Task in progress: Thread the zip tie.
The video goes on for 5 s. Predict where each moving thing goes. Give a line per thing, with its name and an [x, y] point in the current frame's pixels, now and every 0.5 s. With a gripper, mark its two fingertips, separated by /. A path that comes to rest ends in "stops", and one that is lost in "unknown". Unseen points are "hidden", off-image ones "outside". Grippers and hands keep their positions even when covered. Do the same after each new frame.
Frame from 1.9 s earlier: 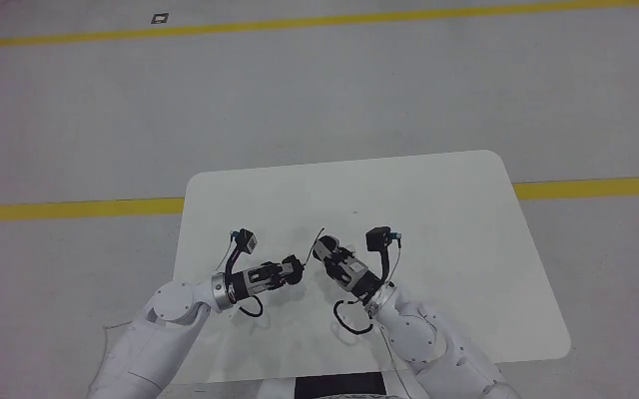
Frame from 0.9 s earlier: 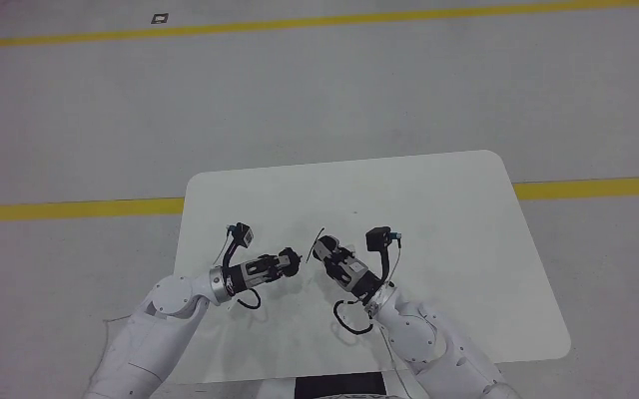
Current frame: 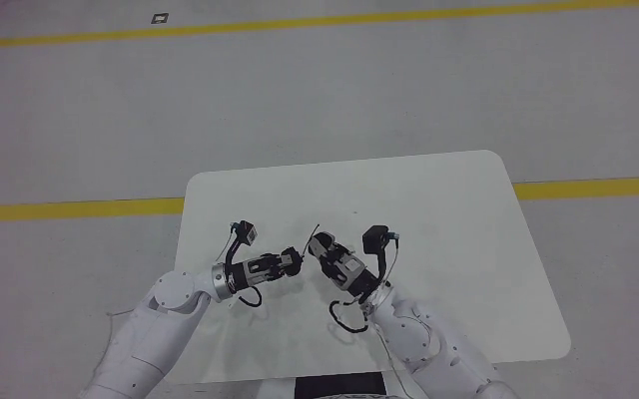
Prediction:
robot's right gripper: [309, 239]/[309, 239] [307, 239]/[307, 239] [308, 238]/[309, 238] [309, 239]/[309, 238] [309, 239]/[310, 239] [310, 240]/[310, 240] [309, 243]/[309, 243] [306, 247]/[306, 247] [306, 248]/[307, 248] [309, 247]/[310, 246] [310, 270]/[345, 239]

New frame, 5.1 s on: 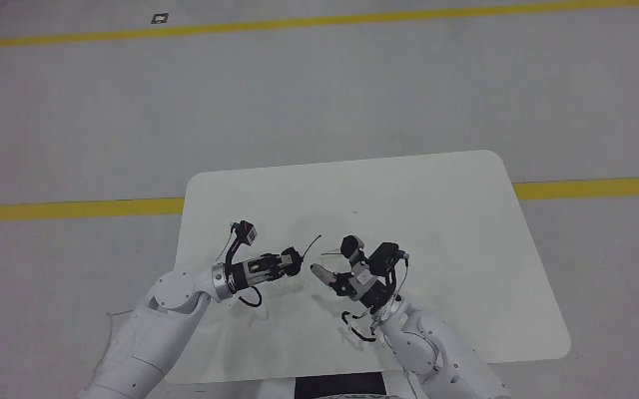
black zip tie: [305, 252] [287, 218] [280, 204] [276, 208] [273, 212] stops
black zip tie: [285, 262] [274, 235] [267, 223] [263, 225] [259, 229] stops
robot's left gripper: [301, 257]/[301, 257] [292, 230]/[292, 230] [285, 217]/[285, 216] [278, 219]/[278, 218] [271, 219]/[271, 219] [278, 223]/[277, 222] stops
robot's right gripper: [310, 270]/[346, 239] [310, 270]/[346, 239] [307, 270]/[345, 233] [290, 286]/[331, 232] [285, 275]/[328, 223] [281, 268]/[326, 218] [280, 248]/[313, 213] [280, 235]/[294, 219] [279, 233]/[287, 224] [277, 231]/[285, 221] [283, 225]/[283, 225]

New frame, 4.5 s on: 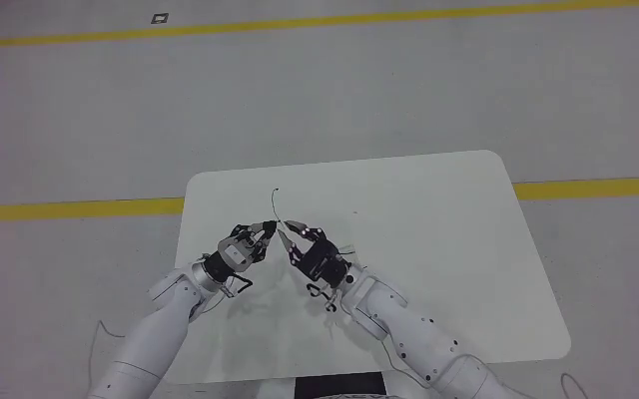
black zip tie: [275, 212] [275, 215] [278, 218] [285, 221] [293, 221] [299, 222] [301, 224] [303, 224] [299, 219] [295, 220] [291, 223]
robot's left gripper: [278, 223]/[277, 222] [278, 223]/[277, 222] [278, 223]/[277, 222] [278, 223]/[277, 222] [278, 223]/[277, 222] [278, 223]/[277, 222] [278, 223]/[277, 222] [278, 223]/[277, 222] [278, 223]/[277, 222] [277, 222]/[277, 222] [266, 236]/[266, 235]
robot's right gripper: [277, 231]/[285, 221] [283, 225]/[283, 225] [291, 226]/[292, 225] [300, 224]/[300, 223] [309, 223]/[310, 223] [315, 223]/[316, 223] [319, 225]/[320, 225] [322, 228]/[323, 227] [331, 229]/[332, 228] [321, 247]/[362, 212] [346, 241]/[397, 206]

